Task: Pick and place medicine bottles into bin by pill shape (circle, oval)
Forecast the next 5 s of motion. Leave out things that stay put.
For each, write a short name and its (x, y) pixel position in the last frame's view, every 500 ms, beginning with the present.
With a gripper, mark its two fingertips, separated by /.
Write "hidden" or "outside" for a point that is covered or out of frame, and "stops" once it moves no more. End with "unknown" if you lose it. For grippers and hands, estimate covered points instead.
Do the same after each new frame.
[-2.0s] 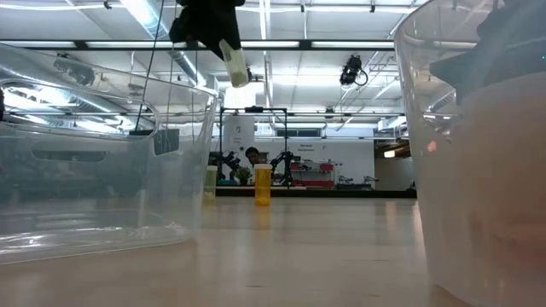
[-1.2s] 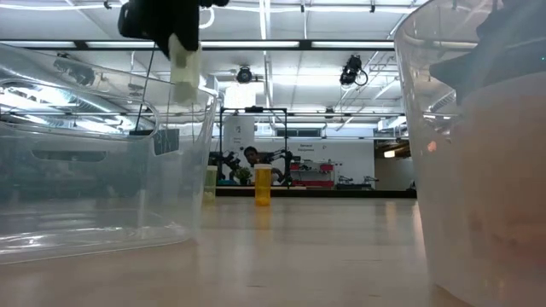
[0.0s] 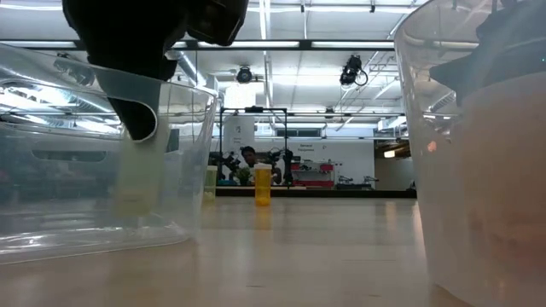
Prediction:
pale yellow pill bottle: (142, 165) (152, 178) (147, 180) (140, 181) stops
robot's left gripper: (146, 148)/(146, 140) (153, 159)/(155, 151) (148, 161)/(150, 151) (93, 165)/(84, 154) (82, 149)/(71, 142) (169, 113)/(175, 110) (173, 117)/(175, 120) (139, 132)/(143, 135) (139, 166)/(152, 167) (157, 181)/(171, 180) (168, 179)/(179, 179)

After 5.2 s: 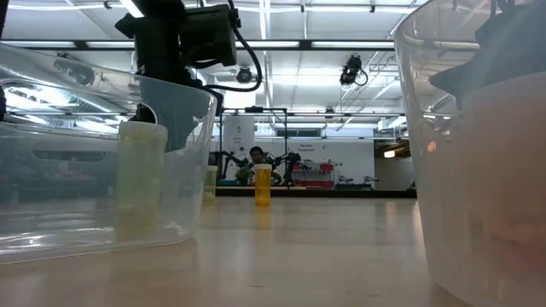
pale yellow pill bottle: (172, 181) (182, 165) (196, 120) (167, 75) (129, 86) (103, 146) (105, 175) (111, 195) stops
robot's left gripper: (169, 179)/(178, 179) (174, 170)/(182, 169) (201, 117)/(209, 108) (168, 74)/(176, 54) (121, 82)/(126, 67) (105, 141)/(103, 138) (110, 159)/(109, 161) (111, 176)/(112, 180) (110, 174)/(112, 178) (108, 166)/(110, 171) (121, 133)/(124, 136)

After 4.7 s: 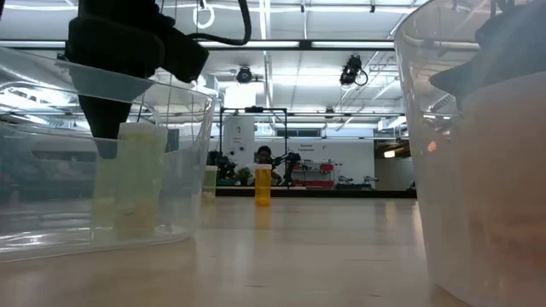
pale yellow pill bottle: (209, 184) (209, 184) (209, 184) (209, 184) (209, 184) (209, 184) (210, 184) (211, 184) (224, 167) (229, 120) (195, 95)
robot's left gripper: (105, 152)/(107, 157) (141, 127)/(146, 129) (184, 136)/(190, 137) (202, 144)/(206, 146) (186, 173)/(190, 175) (191, 183)/(200, 183) (206, 184)/(216, 183) (209, 184)/(214, 183) (225, 165)/(231, 161) (225, 118)/(232, 105) (187, 101)/(195, 83)

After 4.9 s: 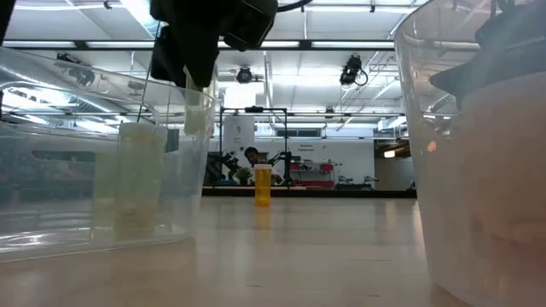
pale yellow pill bottle: (200, 99) (178, 79) (143, 65) (88, 60) (57, 83) (42, 123) (28, 164) (22, 181) stops
robot's left gripper: (193, 103)/(201, 86) (163, 92)/(171, 71) (147, 55)/(156, 29) (92, 61)/(99, 40) (42, 107)/(45, 92) (26, 163)/(26, 159) (24, 164)/(24, 160) (28, 141)/(28, 129) (41, 98)/(45, 77) (127, 86)/(145, 68) (181, 103)/(199, 91)

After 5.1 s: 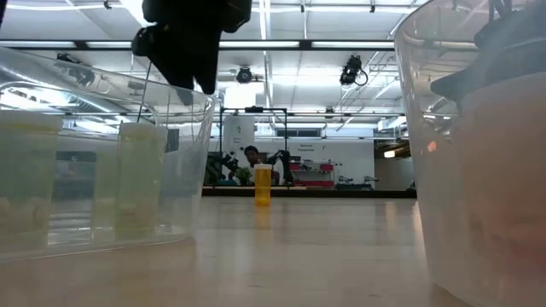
orange pill bottle: (263, 184) (263, 184) (263, 184) (263, 184) (263, 184) (263, 184) (263, 184) (260, 183) (257, 174) (254, 146) (234, 127)
robot's left gripper: (189, 104)/(208, 93) (218, 112)/(236, 102) (242, 137)/(259, 133) (262, 146)/(279, 143) (267, 152)/(283, 150) (260, 175)/(280, 175) (260, 179)/(276, 180) (261, 179)/(269, 180) (257, 171)/(265, 171) (259, 138)/(267, 136) (240, 122)/(247, 119)

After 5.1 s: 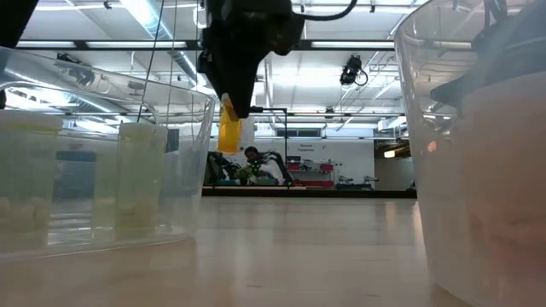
orange pill bottle: (230, 124) (216, 105) (201, 86) (186, 67) (175, 46) (143, 25) (87, 35) (50, 99) (38, 153) (41, 168) (43, 182)
robot's left gripper: (234, 121)/(241, 117) (219, 103)/(226, 97) (203, 89)/(209, 81) (193, 69)/(200, 58) (190, 65)/(196, 54) (157, 23)/(163, 7) (100, 22)/(103, 10) (66, 101)/(67, 100) (61, 144)/(62, 146) stops

